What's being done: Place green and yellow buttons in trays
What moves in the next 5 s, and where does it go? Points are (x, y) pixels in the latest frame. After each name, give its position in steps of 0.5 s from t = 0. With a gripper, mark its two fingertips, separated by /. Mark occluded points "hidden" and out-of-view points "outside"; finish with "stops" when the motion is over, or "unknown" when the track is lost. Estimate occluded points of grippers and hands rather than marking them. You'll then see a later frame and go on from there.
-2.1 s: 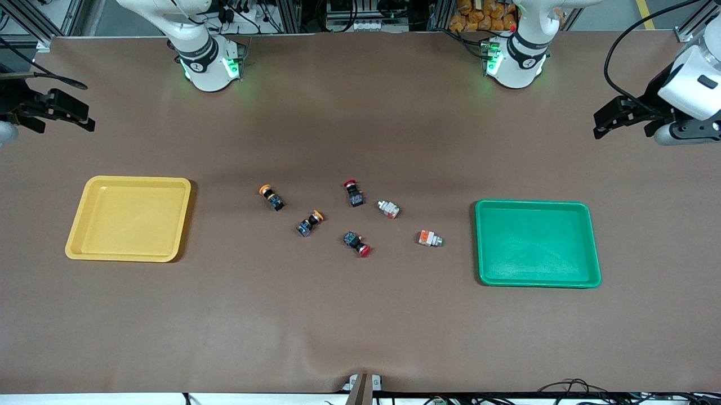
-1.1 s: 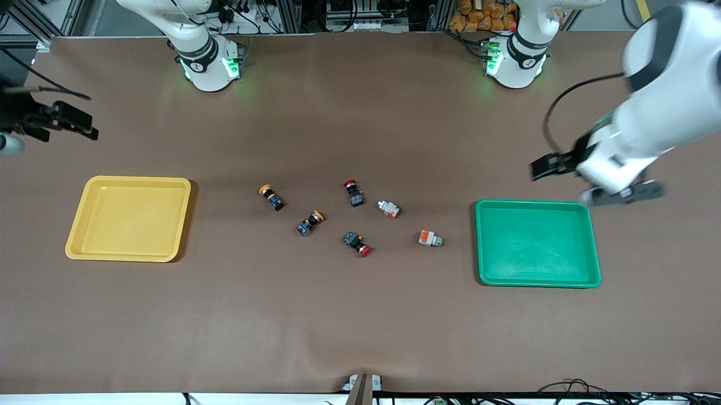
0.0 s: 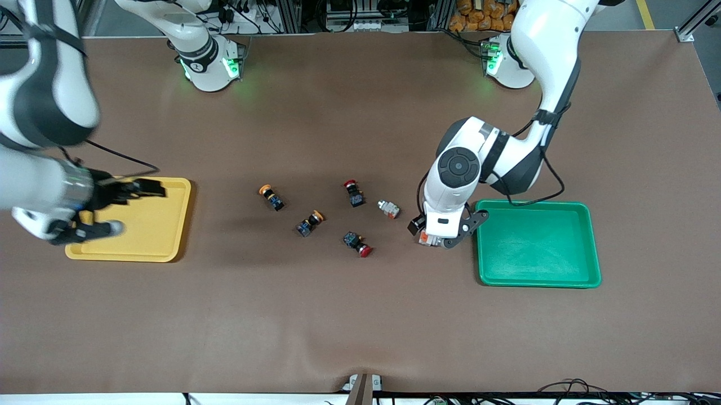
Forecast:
black button with yellow cap: (272, 198) (272, 198) (272, 198) (272, 198) (272, 198) (272, 198) (265, 200) (242, 206) (162, 217) (118, 220) (125, 227)
white button with orange block: (430, 239) (430, 239) (430, 239) (430, 239) (430, 239) (430, 239) (435, 241) (450, 245) (497, 247) (545, 247) (548, 245)
robot's left gripper: (419, 229)/(443, 209) (415, 236)/(432, 213) (418, 244)/(429, 219) (426, 249)/(435, 223) (424, 249)/(433, 224) (425, 246)/(430, 232) (425, 250)/(430, 239) (446, 254)/(453, 242) (490, 252)/(500, 244) (535, 251)/(547, 245) (545, 246)/(557, 242)
robot's right gripper: (130, 201)/(165, 193) (205, 228)/(235, 215) (228, 227)/(255, 212) (253, 216)/(278, 200) (259, 210)/(283, 193) (261, 208)/(285, 192) (269, 205)/(278, 199) (242, 215)/(252, 209) (167, 227)/(178, 223) (119, 231)/(129, 224) (101, 229)/(113, 218)

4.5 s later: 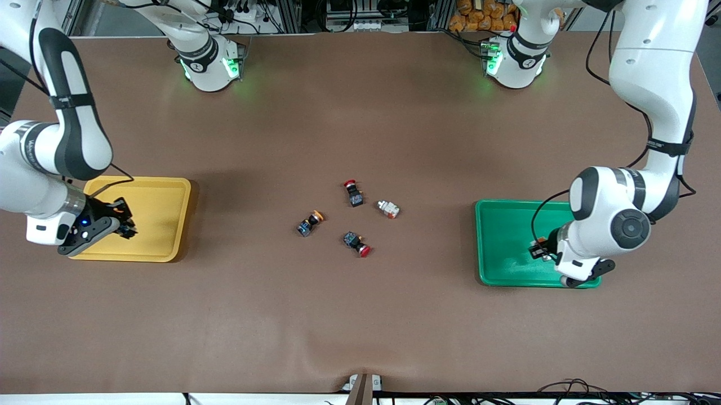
black button with yellow cap: (118, 219) (125, 226) (128, 231) (128, 231) hidden hidden hidden (128, 231) stops
white push button: (389, 208) (389, 208) (389, 208) (389, 208) (389, 208) (389, 208) (389, 208) (389, 208) (389, 208) (393, 211) (405, 219)
robot's left gripper: (534, 251)/(546, 245) (545, 246)/(557, 242) (538, 249)/(566, 241) (491, 242)/(520, 231) (432, 234)/(460, 219) (391, 224)/(417, 207) (385, 219)/(407, 200) (382, 215)/(402, 195) (386, 214)/(402, 198) (390, 212)/(397, 205) (399, 226)/(406, 218)
robot's right gripper: (120, 231)/(130, 224) (101, 229)/(113, 218) (99, 237)/(125, 214) (121, 246)/(151, 227) (159, 240)/(193, 232) (183, 230)/(214, 235) (223, 218)/(249, 235) (281, 213)/(300, 235) (288, 220)/(305, 242) (295, 215)/(313, 235) (302, 223)/(309, 230)

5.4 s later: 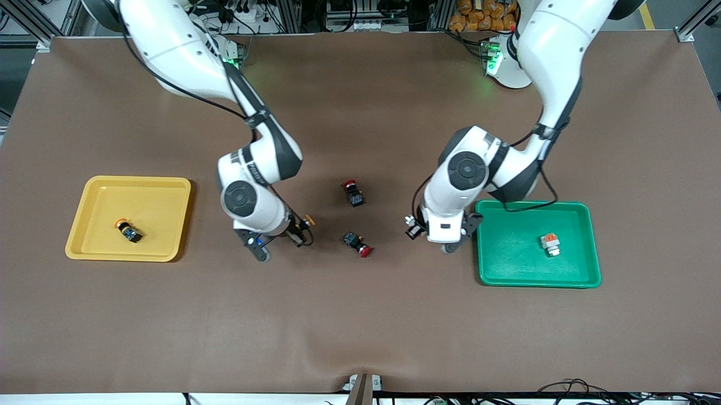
black button with yellow cap: (301, 227) (240, 225) (179, 223) (143, 223) (151, 228) (159, 232) stops
white push button: (415, 225) (447, 234) (480, 243) (503, 249) (510, 249) (516, 249) stops
robot's left gripper: (416, 234)/(424, 226) (461, 252)/(469, 245) (502, 259)/(512, 253) (508, 257)/(517, 252) (511, 256)/(527, 247) (517, 253)/(546, 237) (520, 244)/(554, 234) (531, 238)/(570, 234) (548, 217)/(591, 214) (592, 186)/(638, 185) (607, 152)/(657, 150)
robot's right gripper: (292, 228)/(299, 236) (215, 236)/(224, 242) (150, 231)/(160, 234) (136, 224)/(150, 224) (127, 226)/(156, 225) (133, 217)/(164, 213) (95, 186)/(133, 183) (76, 157)/(122, 156) (32, 150)/(80, 154) (41, 142)/(90, 145) (24, 138)/(73, 142)

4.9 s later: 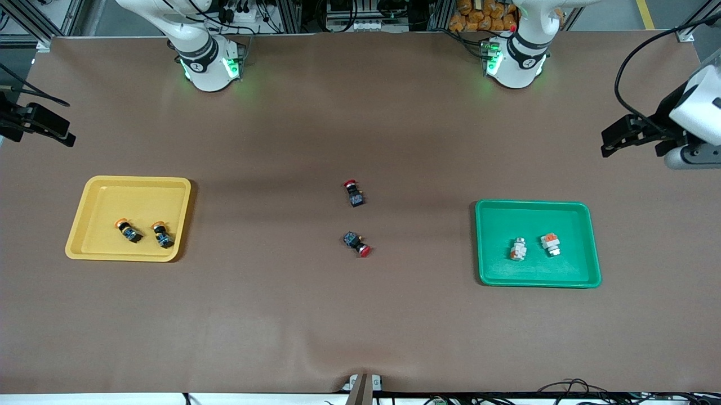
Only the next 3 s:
robot's left gripper: (605, 155)/(654, 153) (611, 135)/(661, 132) (611, 122)/(660, 119) (606, 125)/(654, 122) (590, 118)/(637, 118) (600, 119)/(648, 118) (609, 123)/(657, 121)

